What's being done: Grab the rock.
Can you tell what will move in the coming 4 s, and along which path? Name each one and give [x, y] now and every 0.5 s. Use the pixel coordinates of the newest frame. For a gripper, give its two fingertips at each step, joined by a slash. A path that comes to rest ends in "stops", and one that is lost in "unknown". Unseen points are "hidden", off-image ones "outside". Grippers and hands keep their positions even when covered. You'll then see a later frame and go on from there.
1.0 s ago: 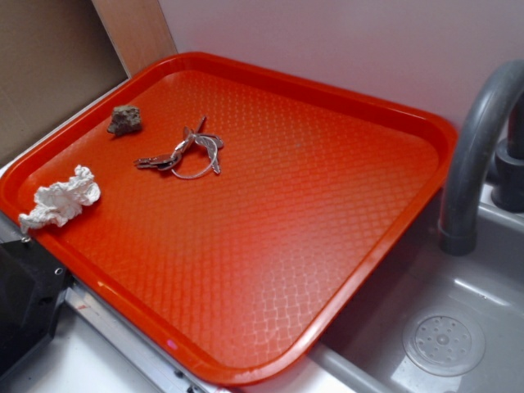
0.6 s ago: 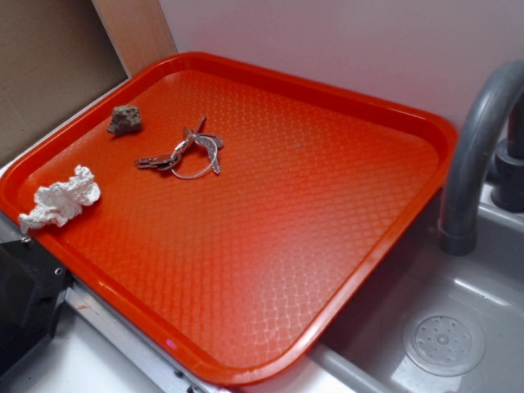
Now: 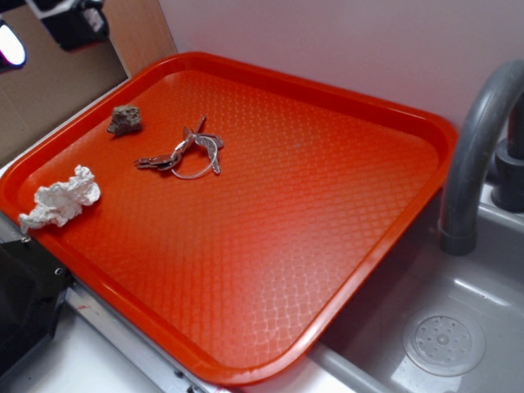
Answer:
brown rock: [124, 120] [124, 120] [124, 120] [124, 120] [124, 120] [123, 111] [103, 78] [83, 45] hidden
robot's right gripper: [27, 56]/[91, 36] [72, 68]/[130, 37] [94, 90]/[132, 57] [108, 116]/[128, 89] [123, 137]/[145, 109] [128, 139]/[143, 118] [121, 132]/[144, 113] [84, 50]/[123, 30] outside

